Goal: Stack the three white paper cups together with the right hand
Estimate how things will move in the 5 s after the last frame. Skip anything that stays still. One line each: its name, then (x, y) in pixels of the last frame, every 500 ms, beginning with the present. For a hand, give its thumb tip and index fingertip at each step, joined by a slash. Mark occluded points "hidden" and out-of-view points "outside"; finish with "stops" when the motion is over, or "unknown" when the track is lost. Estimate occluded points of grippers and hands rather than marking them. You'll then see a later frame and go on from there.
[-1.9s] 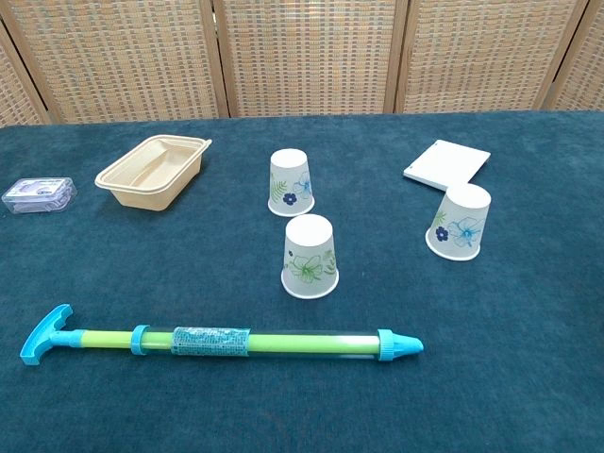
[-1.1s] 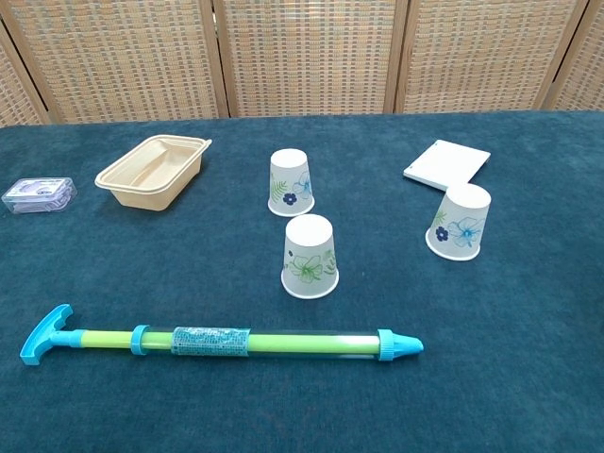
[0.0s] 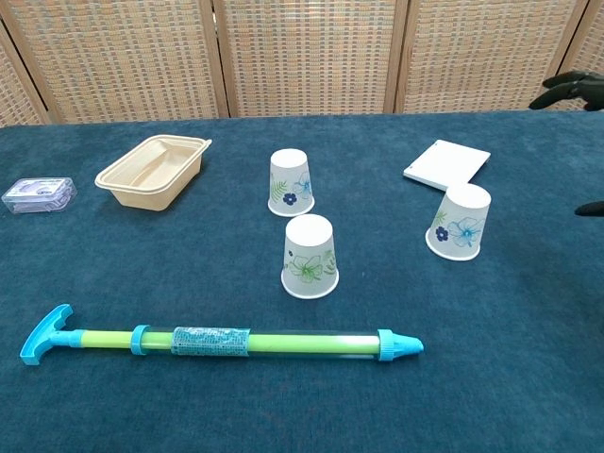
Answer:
white paper cup with blue flowers: (459, 223) (459, 223) (459, 222) (460, 221) (435, 169) (352, 131) (315, 127) (299, 138) (292, 167) (290, 178) (290, 178)
five-fingered robot hand: (577, 211)/(530, 107) (519, 217)/(480, 146) (505, 232)/(473, 176) (486, 231)/(468, 182) (456, 181)/(445, 129) (371, 143)/(362, 91) (332, 139)/(324, 90) (317, 144)/(309, 95) (323, 149)/(305, 87) (360, 156)/(334, 92) (424, 207)/(386, 141)

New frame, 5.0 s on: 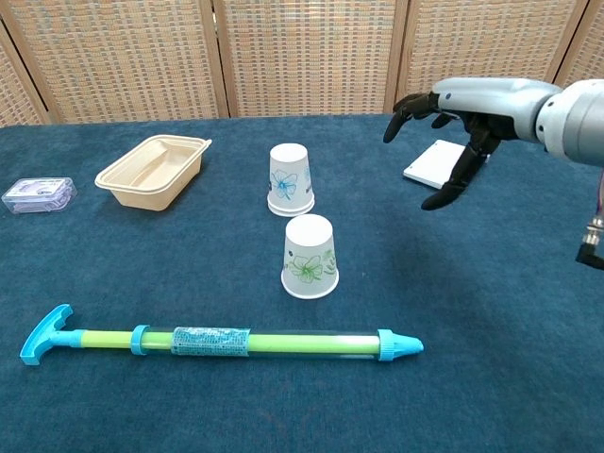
white paper cup with green flowers: (310, 257) (310, 257) (310, 257) (310, 257) (308, 247) (302, 190) (292, 136) (284, 131) (278, 135) (282, 157) (290, 170)
five-fingered robot hand: (424, 207)/(386, 141) (378, 256)/(343, 186) (349, 265)/(319, 205) (323, 268)/(299, 213) (316, 261)/(299, 208) (308, 205)/(297, 150) (297, 151)/(289, 96) (287, 144)/(281, 95) (284, 143)/(274, 91) (304, 150)/(287, 90) (355, 149)/(335, 83)

